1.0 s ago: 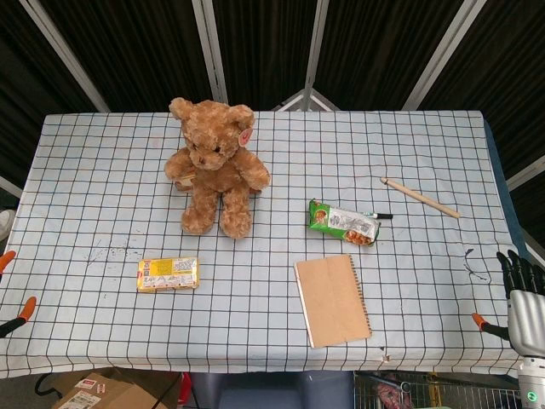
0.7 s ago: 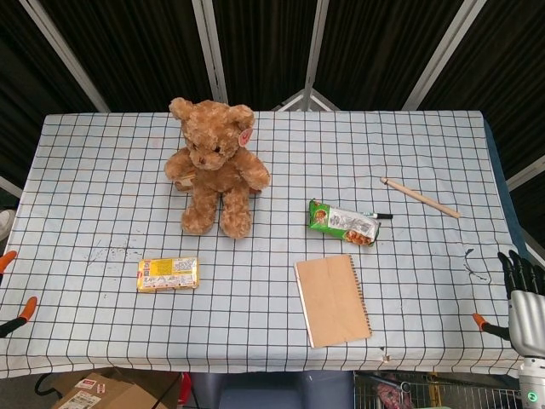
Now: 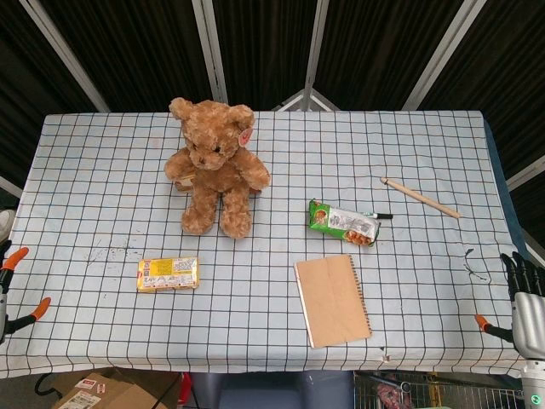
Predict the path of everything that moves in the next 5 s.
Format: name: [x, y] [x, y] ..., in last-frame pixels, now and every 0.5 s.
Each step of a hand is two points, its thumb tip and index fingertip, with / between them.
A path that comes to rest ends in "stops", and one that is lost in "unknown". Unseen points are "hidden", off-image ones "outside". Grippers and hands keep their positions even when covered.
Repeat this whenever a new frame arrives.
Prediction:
left robot hand: [49, 298]/[27, 249] [88, 268]/[68, 217] [143, 224]/[126, 181] [166, 200]/[147, 164] [183, 186]/[165, 155] [186, 180]/[173, 155] [192, 179]/[176, 156] [187, 175]/[176, 159] stops

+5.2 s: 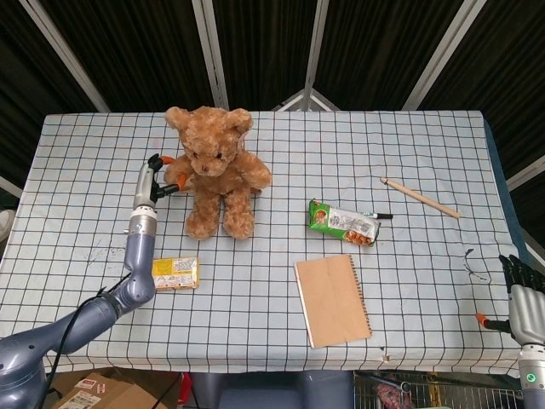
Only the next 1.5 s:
left robot hand: [184, 175]/[176, 162] [187, 174]/[180, 158] [183, 175]/[175, 152] [169, 179]/[158, 148]

